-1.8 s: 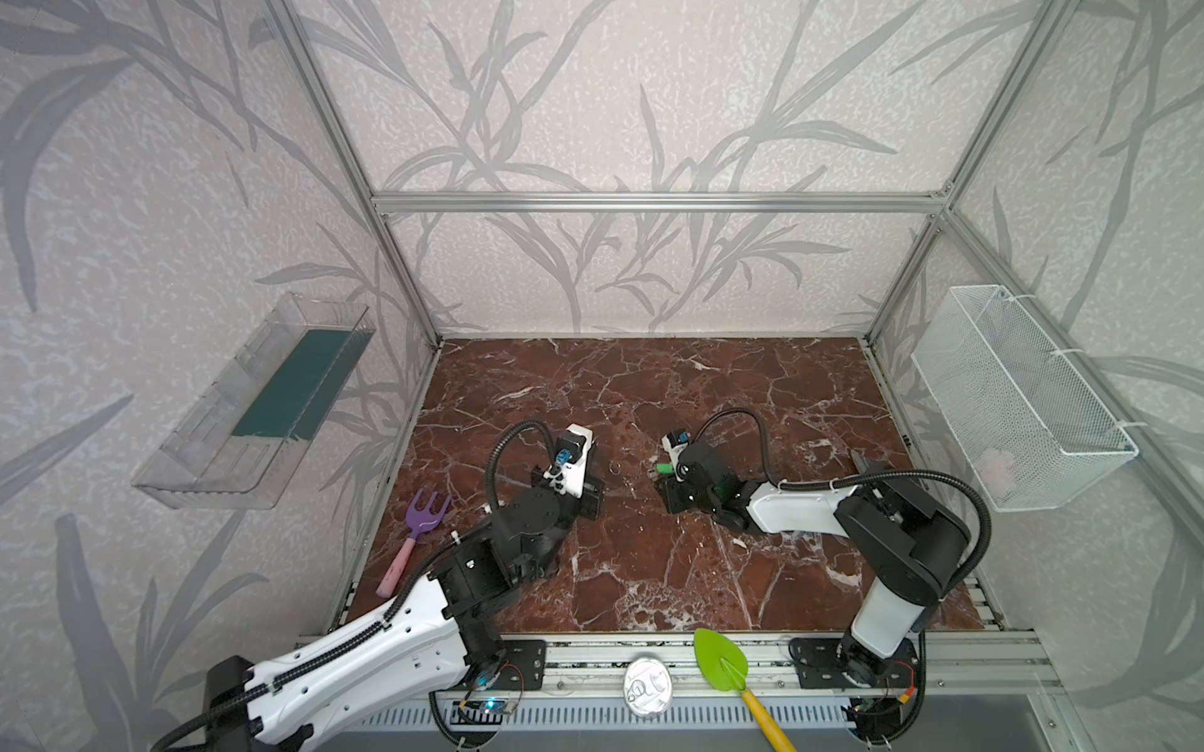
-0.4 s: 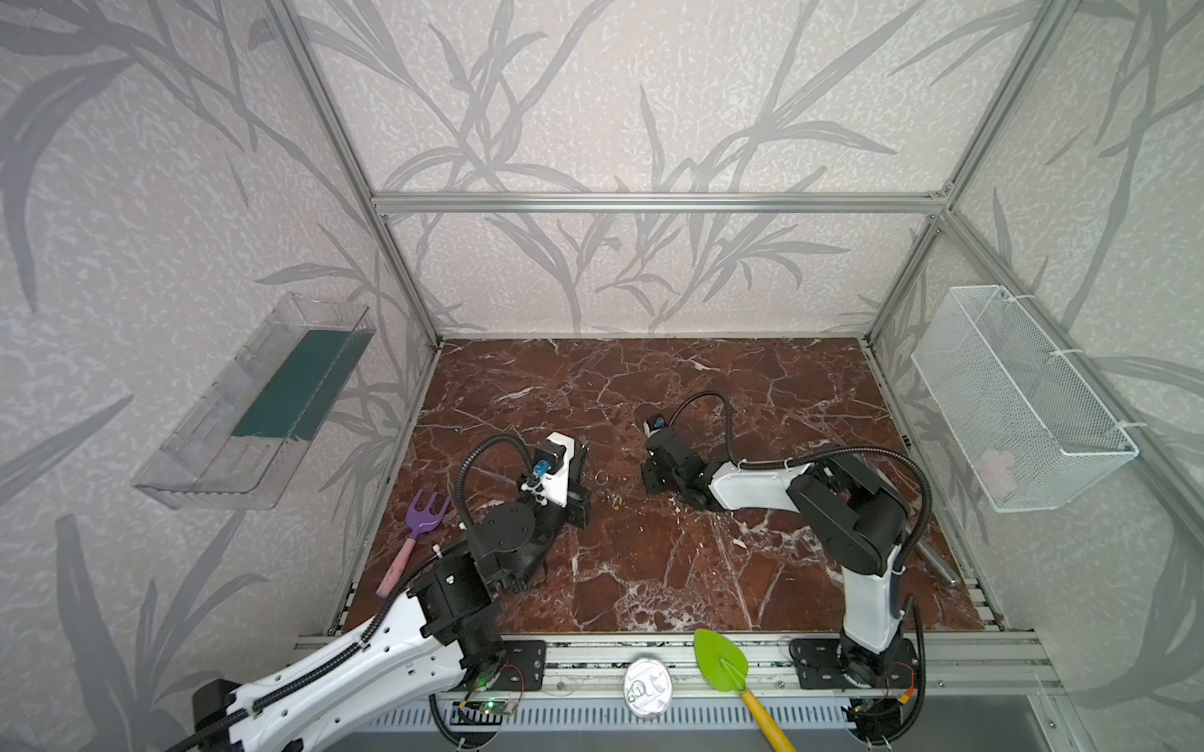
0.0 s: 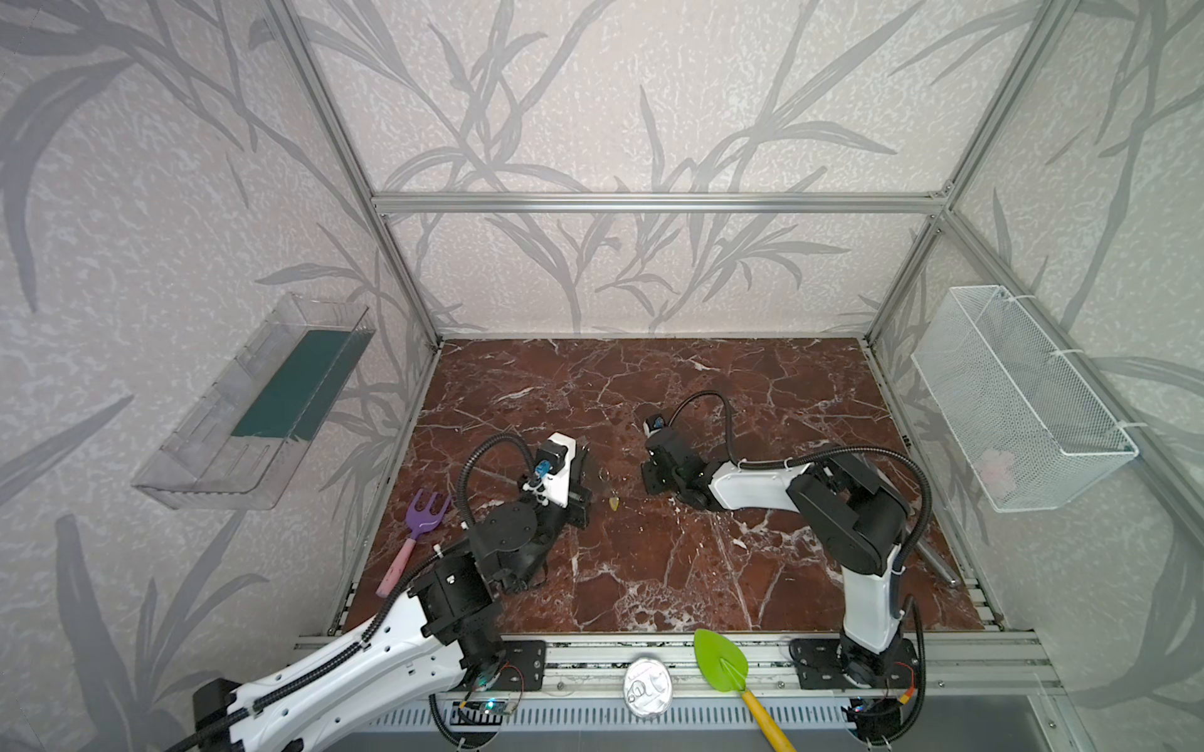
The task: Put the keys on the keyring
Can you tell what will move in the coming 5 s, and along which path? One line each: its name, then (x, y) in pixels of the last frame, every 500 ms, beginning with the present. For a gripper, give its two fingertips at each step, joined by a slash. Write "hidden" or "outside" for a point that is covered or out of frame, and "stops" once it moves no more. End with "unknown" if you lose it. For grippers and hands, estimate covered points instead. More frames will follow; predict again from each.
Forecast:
metal keyring with yellow tag: (602, 491) (598, 489) (602, 493) (617, 496) (624, 497) (631, 499) (637, 494) stops
left gripper: (579, 483)/(585, 485) (581, 479)/(587, 481) (591, 474)/(596, 476) (609, 464)/(614, 466) (625, 458)/(629, 460) (637, 462)/(641, 464) (642, 453)/(646, 455) stops
right gripper: (649, 476)/(651, 472) (651, 470)/(653, 466) (668, 449)/(670, 446) (672, 452)/(674, 449) (666, 470)/(666, 466) (658, 460)/(658, 456) (655, 448)/(655, 444) stops

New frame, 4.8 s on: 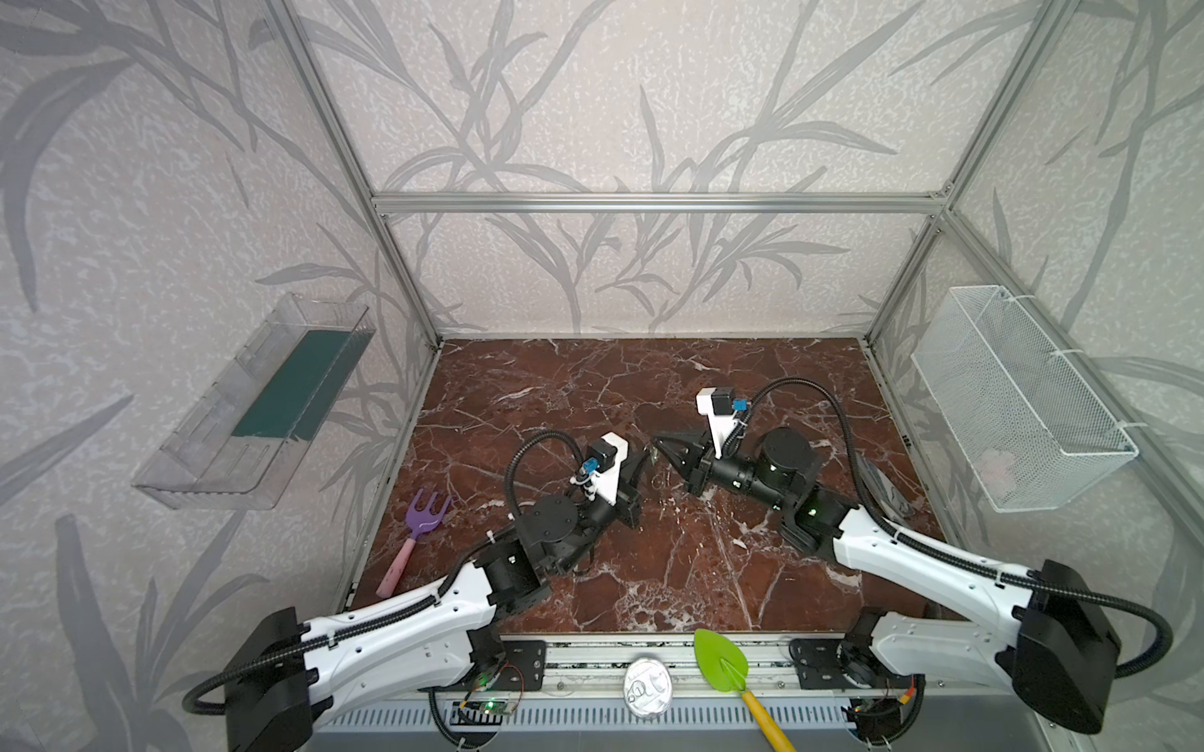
key with green tag: (657, 453) (658, 456) (660, 459) (660, 456) (660, 454) (664, 457) (670, 465) stops
metal keyring with yellow tag: (641, 489) (643, 490) (645, 491) (646, 480) (647, 469) (656, 475) (671, 493) stops
right gripper: (653, 442)/(653, 438) (653, 442)/(654, 437) (653, 442)/(655, 436) (664, 447)/(670, 435) (675, 453)/(686, 435) (677, 456)/(687, 437) (674, 458)/(677, 443) stops

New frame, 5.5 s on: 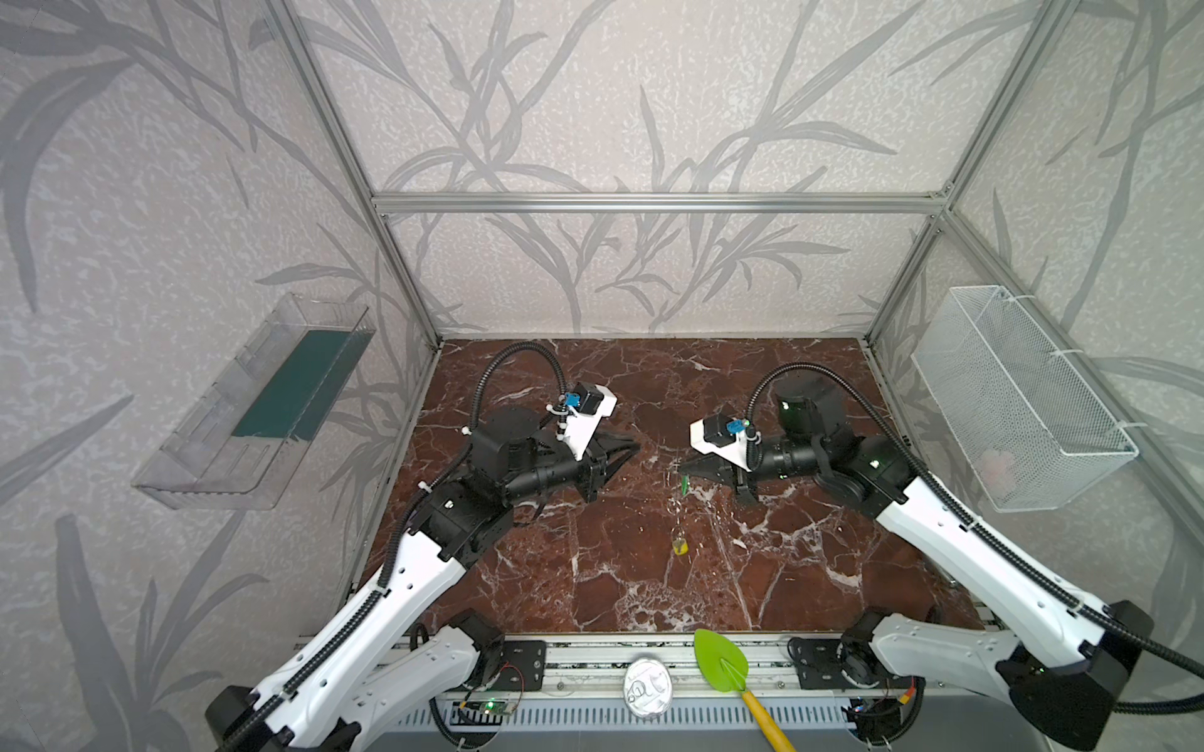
left gripper: (638, 442)/(640, 447) (668, 467)/(670, 474) stops

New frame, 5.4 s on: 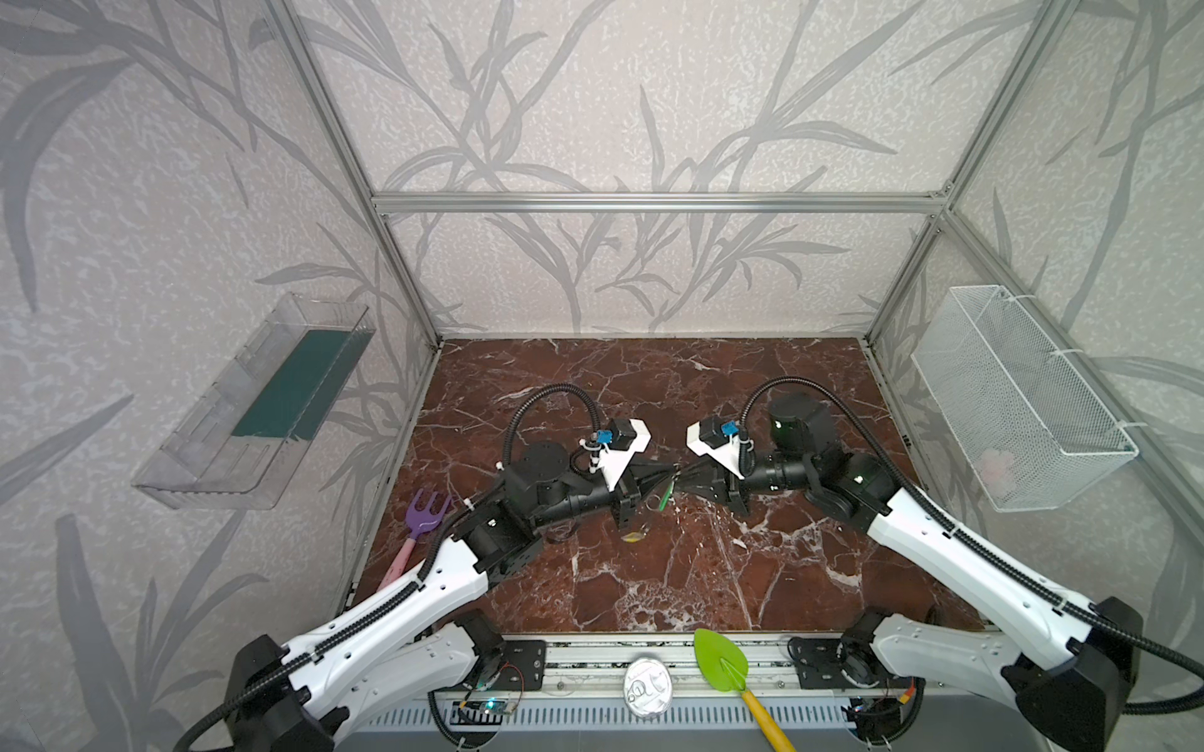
metal keyring with yellow tag: (649, 511) (668, 508) (672, 507) (671, 508) (670, 504) (674, 508) (674, 518) (673, 512) stops
right gripper: (677, 485)/(679, 472) (692, 483)/(699, 466) (688, 476)/(690, 462) (679, 472)/(678, 462) (680, 466)/(680, 461) (677, 465)/(677, 461) (666, 471)/(666, 465) (664, 470)/(664, 464) stops

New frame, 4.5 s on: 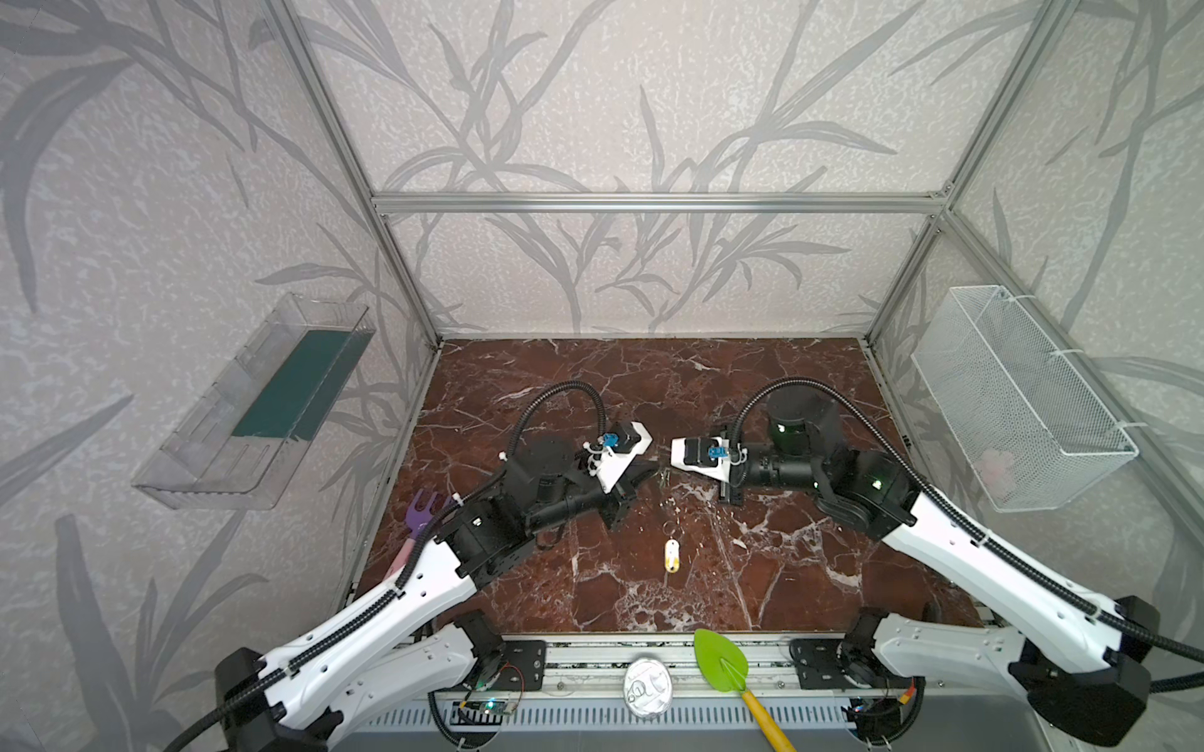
key with green tag: (664, 476) (665, 476) (666, 476) (664, 482) (666, 483) (671, 487) (674, 489) (672, 488) (671, 490) (666, 487) (679, 523)
left gripper: (660, 462)/(660, 466) (661, 457)/(661, 460) (662, 451)/(662, 454) (664, 451)/(664, 455) (661, 457)/(661, 461) (665, 464)/(665, 467) (667, 466)/(667, 470) (665, 466)/(665, 470) (664, 466)/(664, 470) (662, 466)/(662, 470) (619, 447)/(626, 455)

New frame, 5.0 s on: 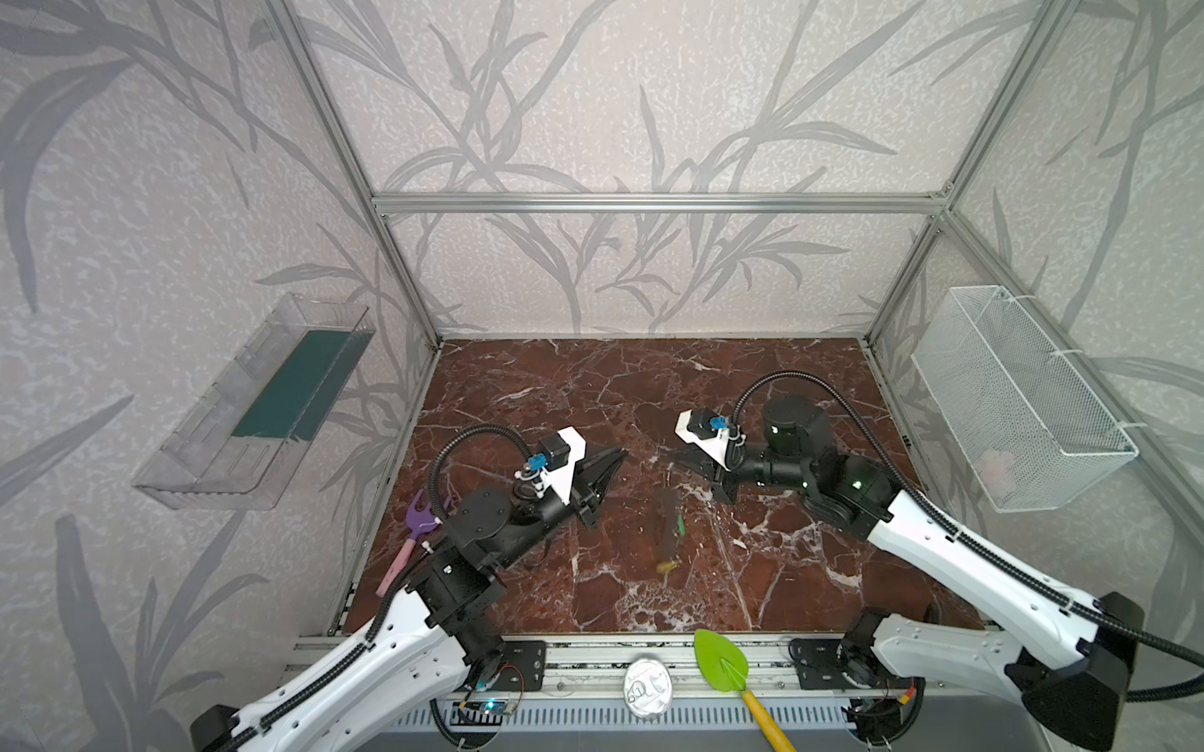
key with green tag: (679, 523) (720, 511) (720, 511) (720, 511) (720, 511) (720, 511) (716, 507) hidden hidden (695, 456) (695, 465)
metal keyring with yellow tag: (666, 530) (698, 508) (698, 508) (698, 508) (698, 508) (698, 508) (696, 509) (692, 505) (684, 488) stops
left gripper: (619, 447)/(626, 455) (623, 451)/(632, 459) (670, 451)/(679, 459) (698, 477)/(710, 485) (720, 499)/(735, 506) (720, 500)/(731, 505) (720, 498)/(727, 503) (712, 479)/(717, 481) (702, 452)/(705, 455) (695, 441)/(696, 444) (695, 450)/(695, 453)
right gripper: (674, 464)/(679, 451) (685, 455)/(692, 444) (741, 462)/(745, 451) (764, 464)/(766, 451) (783, 464)/(783, 451) (783, 464)/(783, 451) (783, 464)/(783, 451) (774, 461)/(774, 450) (747, 463)/(750, 449) (719, 463)/(727, 446) (705, 463)/(715, 441)

